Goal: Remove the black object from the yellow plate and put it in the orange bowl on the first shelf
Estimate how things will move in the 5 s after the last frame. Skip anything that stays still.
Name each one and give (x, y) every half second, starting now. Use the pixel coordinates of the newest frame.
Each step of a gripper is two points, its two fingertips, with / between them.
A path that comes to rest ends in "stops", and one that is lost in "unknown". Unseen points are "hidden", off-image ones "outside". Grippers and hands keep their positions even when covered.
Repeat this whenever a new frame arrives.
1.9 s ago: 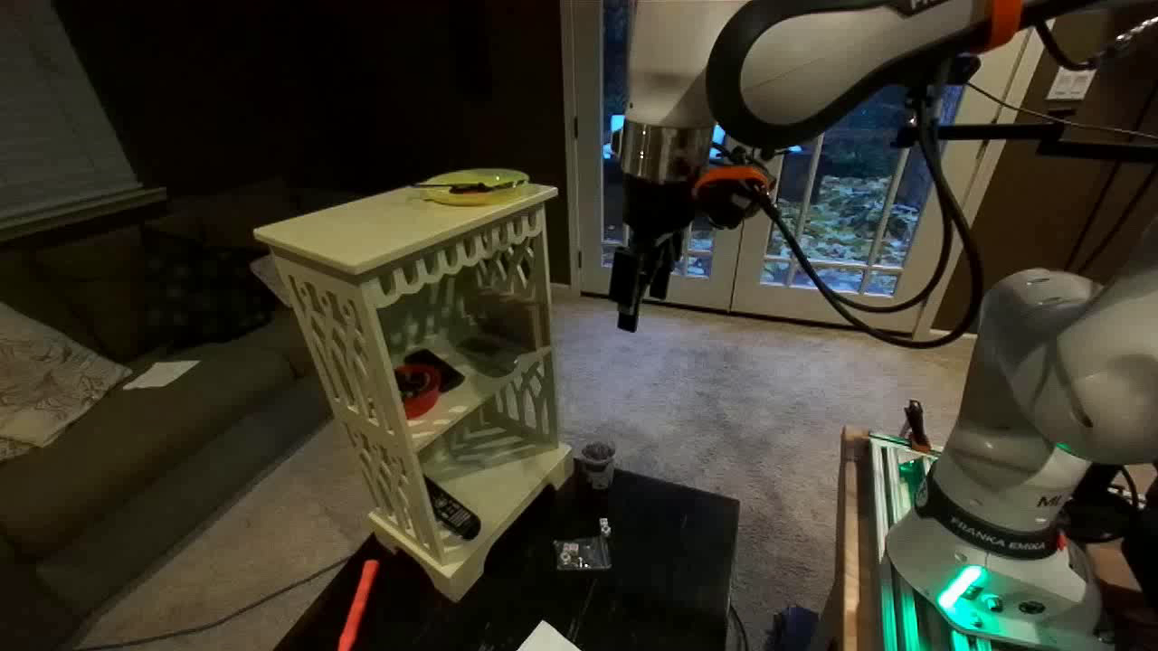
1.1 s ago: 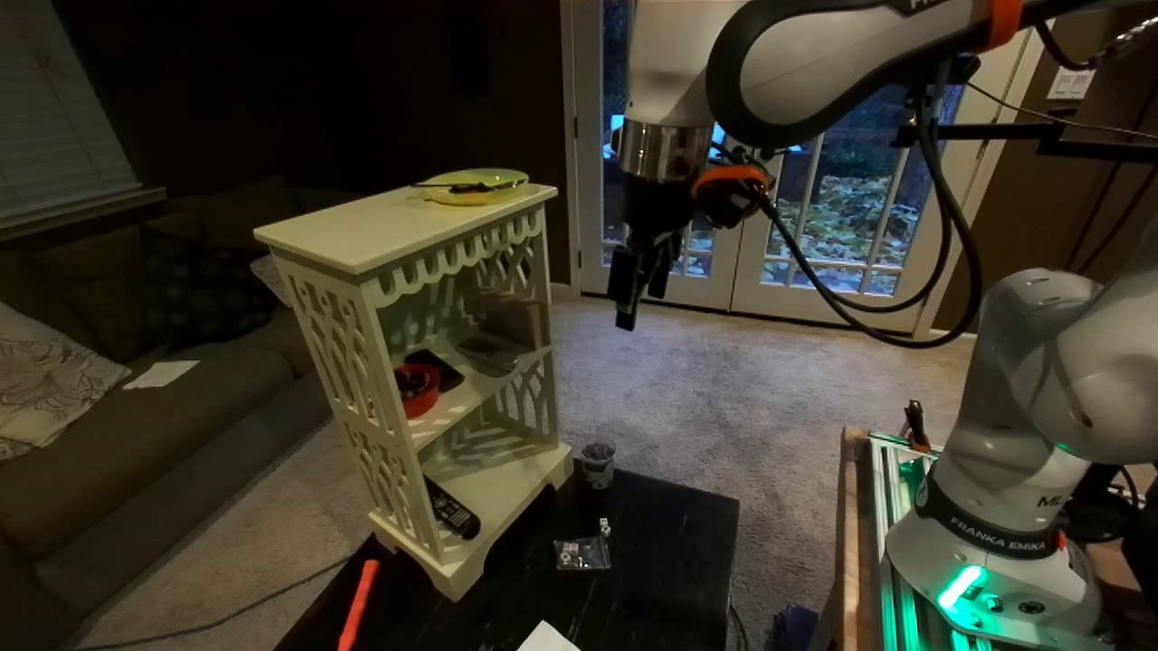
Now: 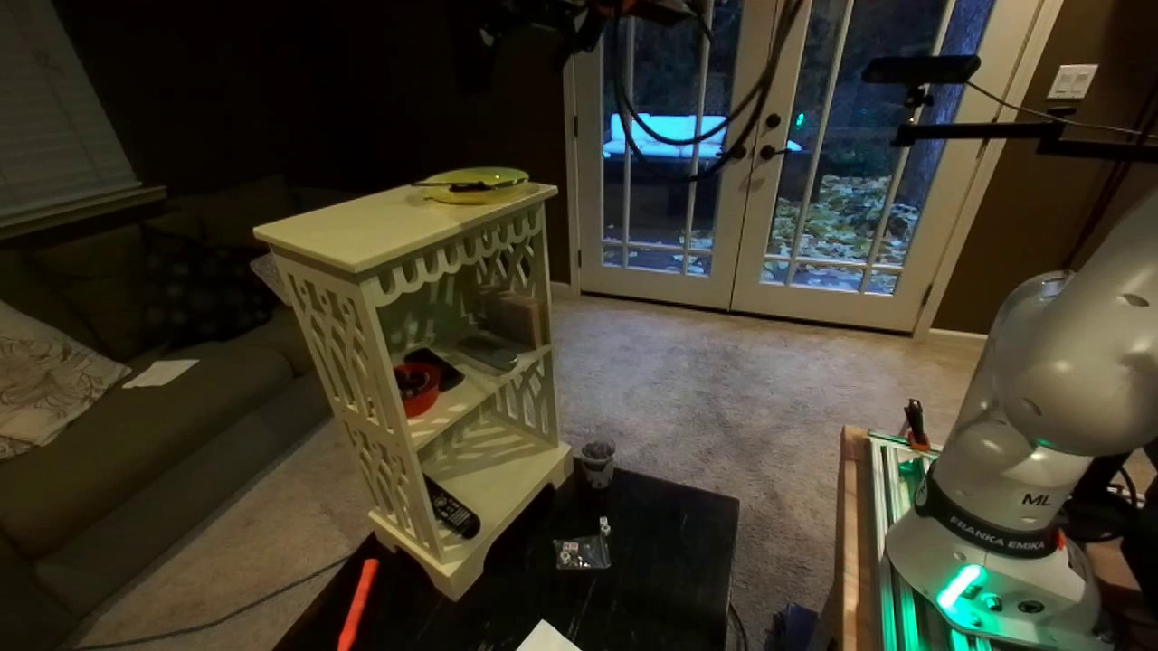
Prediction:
gripper: (550, 71)/(489, 60) (521, 55)/(456, 45) (545, 50)/(486, 57) (552, 36)/(504, 64) (536, 61)/(493, 82) (527, 57)/(480, 74) (520, 107)/(469, 118) (515, 153)/(466, 165) (509, 159)/(460, 171) (494, 180)/(446, 189) (499, 185)/(449, 193)

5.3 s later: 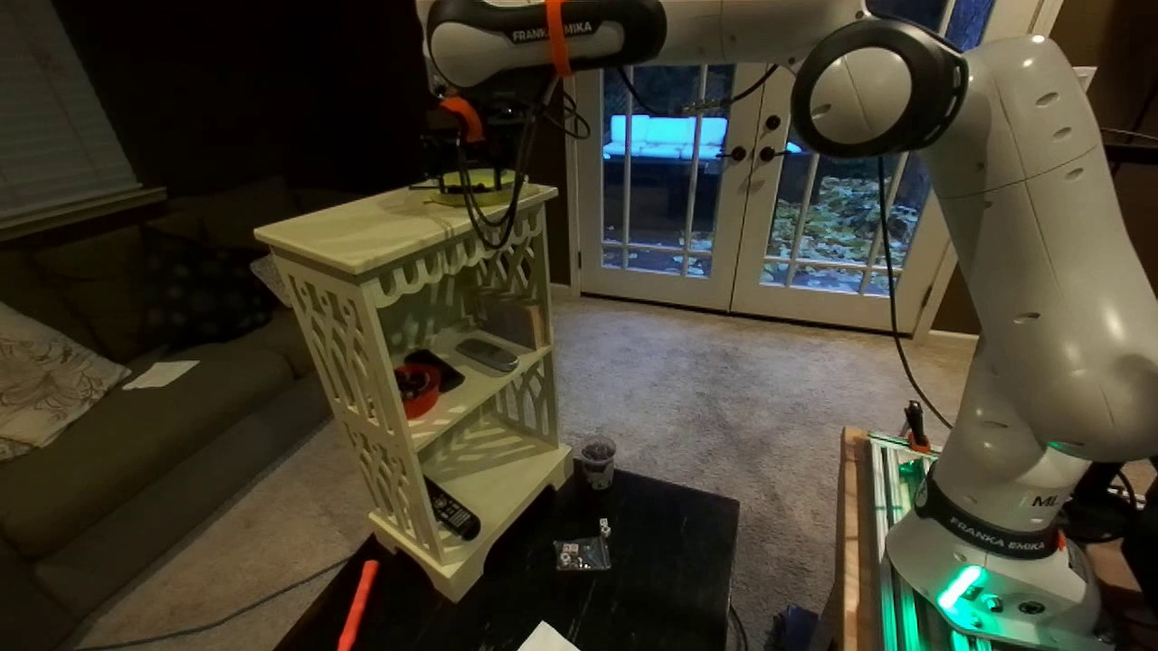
small black object: (469, 186) (466, 189) (465, 190) (467, 182) (473, 160) (479, 137) (512, 144) (547, 153) (578, 170) (585, 238) (600, 308)
gripper: (498, 185)/(447, 192) (499, 185)/(447, 191) (500, 190)/(448, 195) (496, 194)/(451, 198) (490, 183)/(445, 187) (502, 136)/(457, 141) (554, 139)/(519, 149) (590, 159)/(564, 173) (589, 167)/(564, 181) (585, 225)/(569, 236) (610, 301)/(601, 317)

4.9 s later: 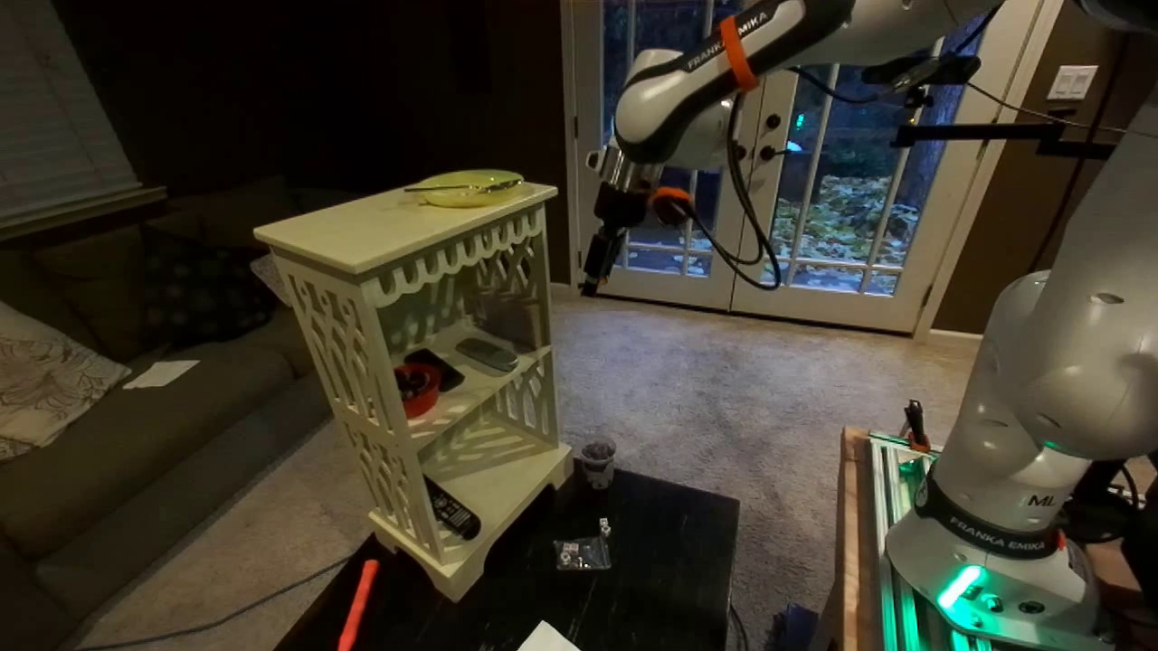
small black object: (590, 288) (614, 339) (600, 344) (572, 353) (546, 348) (520, 344) (507, 346) (520, 364) (531, 373) (541, 382) (516, 383)
gripper: (602, 279)/(589, 292) (628, 327)/(624, 346) (611, 338)/(599, 354) (585, 339)/(565, 359) (569, 343)/(548, 361) (541, 329)/(517, 346) (534, 331)/(505, 347) (548, 350)/(520, 366) (559, 358)/(538, 382) (563, 367)/(543, 392) (546, 348)/(527, 375)

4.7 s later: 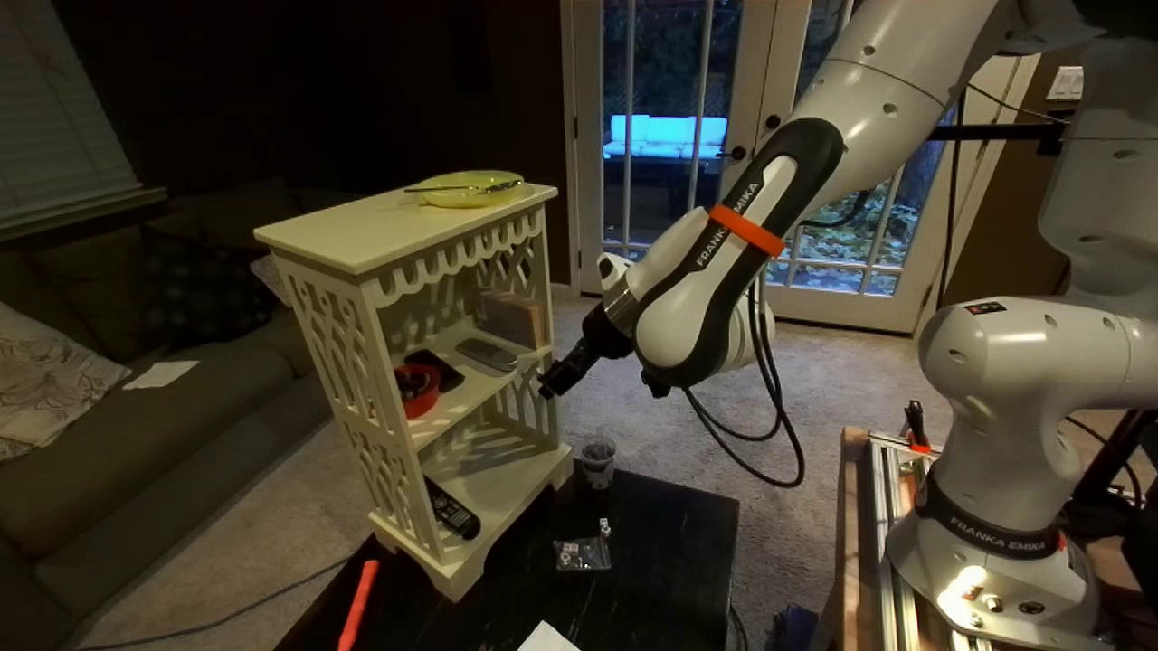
small black object: (545, 385) (502, 381) (460, 378) (432, 379) (421, 384) (417, 389) (410, 379) (404, 368) (399, 359) (401, 368) (406, 380)
gripper: (563, 366)/(543, 392) (530, 338)/(511, 366) (487, 347)/(468, 376) (463, 358)/(444, 382) (447, 362)/(427, 385) (443, 373)/(422, 394) (433, 360)/(409, 378) (426, 350)/(400, 365) (418, 342)/(391, 355) stops

